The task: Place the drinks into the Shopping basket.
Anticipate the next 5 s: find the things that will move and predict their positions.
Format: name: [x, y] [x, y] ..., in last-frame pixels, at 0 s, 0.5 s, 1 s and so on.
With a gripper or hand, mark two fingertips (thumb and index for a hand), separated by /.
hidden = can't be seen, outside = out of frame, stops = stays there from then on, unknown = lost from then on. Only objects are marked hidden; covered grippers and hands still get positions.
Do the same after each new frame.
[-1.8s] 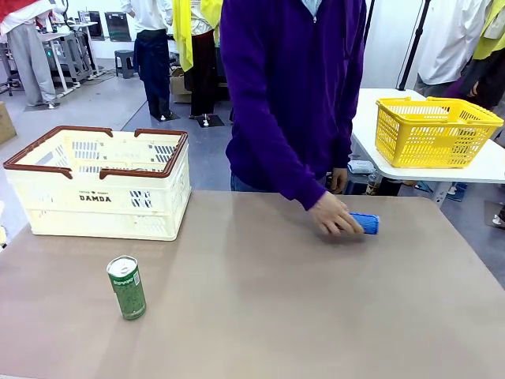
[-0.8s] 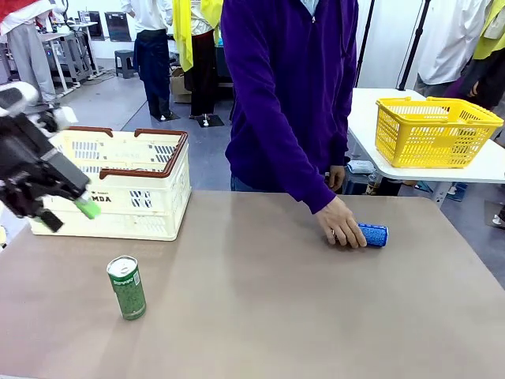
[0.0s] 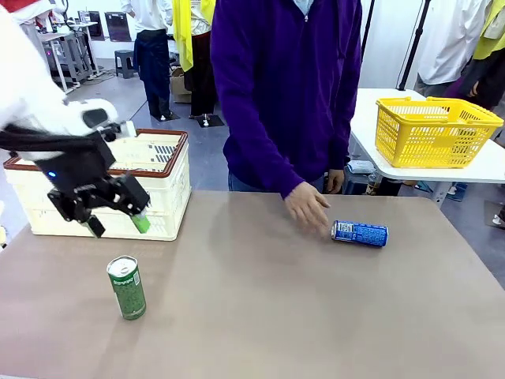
green drink can: [127, 287] [127, 287] [127, 287] [127, 287] [127, 287] [127, 287] [130, 288] [131, 279] [103, 238] [79, 236] [56, 179]
green and white Chilsung can: hidden hidden hidden hidden hidden hidden hidden hidden [473, 94] [385, 120] [310, 129]
hand on the left: [329, 206]/[327, 224] [252, 197]/[248, 209] [209, 192]/[203, 201] [210, 192]/[204, 202] [209, 193]/[203, 203] outside outside outside outside [268, 187]/[259, 193] [272, 157]/[271, 170]
hand on the right: [329, 189]/[333, 193] [316, 191]/[320, 196] [307, 192]/[312, 197] [307, 192]/[311, 197] [312, 191]/[316, 195] [331, 168]/[333, 175] [439, 129]/[451, 127] [457, 129]/[471, 129] [472, 96]/[480, 87] [386, 109]/[396, 118] [311, 115]/[315, 135]
robot's left gripper: [143, 230]/[102, 233] [156, 253]/[110, 257] [150, 248]/[106, 252] [146, 253]/[101, 258] [154, 283]/[109, 286] [152, 287]/[107, 287] [146, 288]/[114, 289] [146, 281]/[118, 282] [131, 226]/[102, 232] [83, 231]/[49, 240] [67, 189]/[34, 199]

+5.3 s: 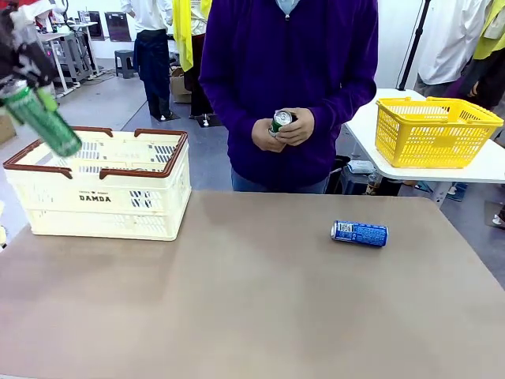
green drink can: [41, 118] [66, 127] [80, 147] [87, 159] [96, 190] stops
green and white Chilsung can: [279, 126] [289, 124] [293, 125] [292, 121] [296, 117] [297, 112] [296, 112] [295, 113] [295, 115] stops
hand on the left: [276, 126]/[282, 148] [281, 122]/[286, 146] [284, 121]/[289, 146] [284, 119]/[291, 141] [288, 117]/[295, 137] [287, 110]/[296, 130] [286, 111]/[295, 131] [285, 112]/[294, 132] [285, 114]/[294, 134] stops
hand on the right: [282, 111]/[279, 130] [288, 109]/[284, 130] [285, 111]/[288, 132] [286, 109]/[283, 123] [286, 107]/[284, 117] [290, 102]/[283, 109] [289, 103]/[283, 110] [287, 105]/[283, 112] [287, 106]/[282, 114] stops
robot's left gripper: [56, 107]/[28, 118] [80, 116]/[55, 120] [90, 147]/[67, 149] [99, 155]/[77, 158] [106, 185]/[86, 188] [110, 178]/[81, 182] [94, 137]/[62, 149] outside outside outside outside

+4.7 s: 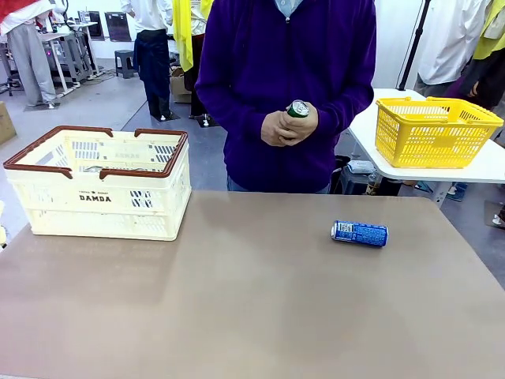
green and white Chilsung can: [296, 117] [295, 118] [297, 146] [303, 214] [310, 285] [312, 299] stops
hand on the left: [286, 115]/[295, 136] [285, 116]/[295, 137] [291, 141]/[295, 163] [308, 204]/[295, 225] [315, 268]/[300, 296] [318, 284]/[298, 312] [317, 274]/[288, 302] [271, 221]/[255, 237] [224, 188]/[219, 195] [209, 192]/[204, 201] [208, 193]/[202, 202]
hand on the right: [287, 108]/[283, 115] [286, 109]/[282, 116] [296, 130]/[296, 136] [325, 180]/[330, 185] [327, 185]/[329, 189] [326, 184]/[327, 189] [326, 185]/[327, 190] [324, 180]/[326, 185] [309, 183]/[312, 189] [299, 191]/[303, 197] [304, 191]/[309, 197]
robot's right gripper: outside [485, 177]/[465, 138] [448, 191]/[408, 182] [428, 199]/[393, 194] [441, 185]/[409, 182] outside/[494, 186] [461, 197]/[444, 179] [384, 187]/[356, 180] [392, 201]/[361, 201] [383, 199]/[358, 204] [373, 204]/[367, 218]

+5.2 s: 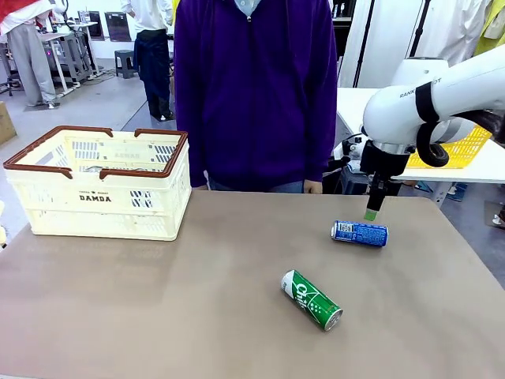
blue drink can: [360, 233] [360, 235] [361, 237] [361, 238] [361, 238] [361, 237] [362, 234] [376, 213] [404, 196] [375, 203] [289, 226]
hand on the left: [208, 193]/[202, 202] [215, 193]/[209, 202] [232, 193]/[226, 202] [238, 192]/[233, 201] [240, 191]/[234, 201] [240, 191]/[234, 201] [241, 193]/[236, 202] [241, 193]/[236, 202] [250, 191]/[244, 201] [246, 190]/[240, 199] [229, 190]/[224, 199]
hand on the right: [305, 191]/[310, 197] outside outside outside outside outside outside [331, 192]/[336, 199] [337, 194]/[341, 202] [339, 194]/[344, 202] outside
robot's right gripper: [373, 204]/[368, 219] [370, 215]/[366, 230] [354, 231]/[355, 248] [354, 235]/[357, 252] [354, 233]/[359, 252] [355, 236]/[358, 251] [355, 243]/[357, 252] [374, 223]/[372, 231] [407, 204]/[397, 210] [391, 214]/[382, 220] [278, 240]/[263, 239]

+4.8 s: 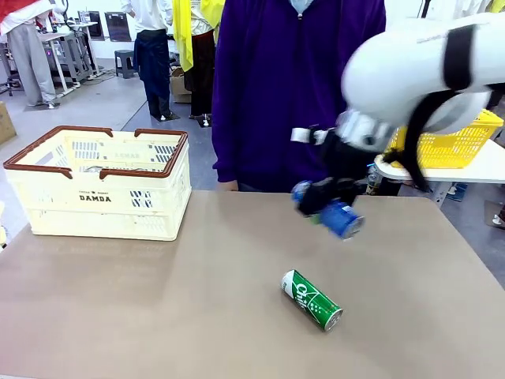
blue drink can: [327, 210] [232, 250] [211, 283] [211, 294] [211, 297] stops
hand on the left: [238, 190]/[232, 199] [217, 190]/[212, 198] [211, 189]/[206, 198] outside outside outside outside [238, 192]/[232, 201] [236, 192]/[230, 201] [231, 192]/[226, 201] [225, 191]/[220, 201]
robot's right gripper: [329, 226]/[318, 228] [221, 258]/[204, 256] [208, 299]/[191, 300] [211, 303]/[195, 305] [219, 305]/[189, 309] [224, 300]/[187, 304] [240, 272]/[202, 272] [333, 207]/[312, 170] [489, 171]/outside [480, 170]/outside [484, 170]/outside

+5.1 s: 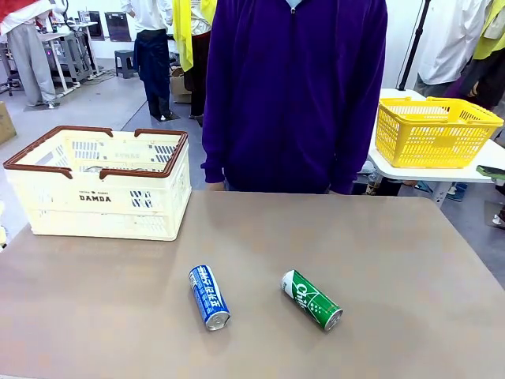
robot's left gripper: outside [125, 177]/[93, 194] [211, 241]/[167, 242] [238, 298]/[193, 294] [244, 291]/[198, 287] [230, 278]/[185, 281] [221, 274]/[180, 292] [225, 278]/[184, 294] [224, 289]/[185, 302] [222, 292]/[195, 301] [221, 291]/[198, 298]

